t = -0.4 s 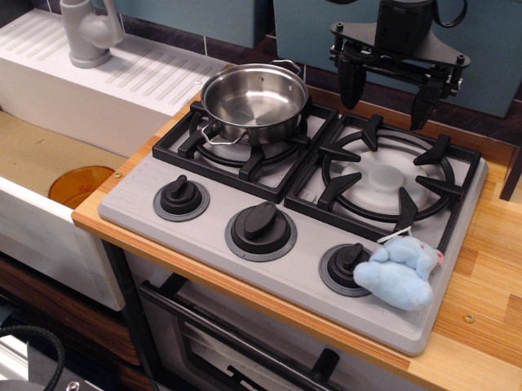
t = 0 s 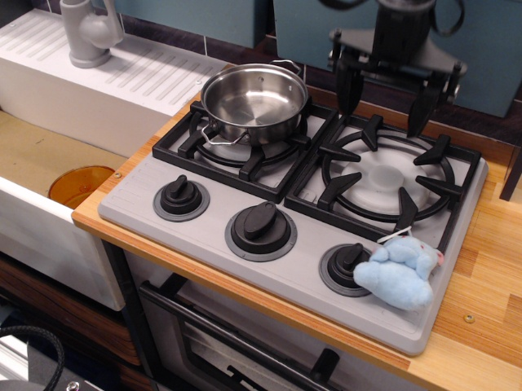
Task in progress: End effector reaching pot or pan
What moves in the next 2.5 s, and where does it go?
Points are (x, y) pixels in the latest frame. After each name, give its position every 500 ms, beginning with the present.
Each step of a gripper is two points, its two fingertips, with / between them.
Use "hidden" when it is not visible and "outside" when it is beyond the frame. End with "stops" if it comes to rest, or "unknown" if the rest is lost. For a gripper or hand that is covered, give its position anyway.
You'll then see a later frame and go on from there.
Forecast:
black robot gripper: (346, 115)/(412, 136) (314, 97)/(373, 118) (285, 84)/(337, 105) (277, 94)/(328, 115) (280, 112)/(331, 134) (282, 127)/(334, 149)

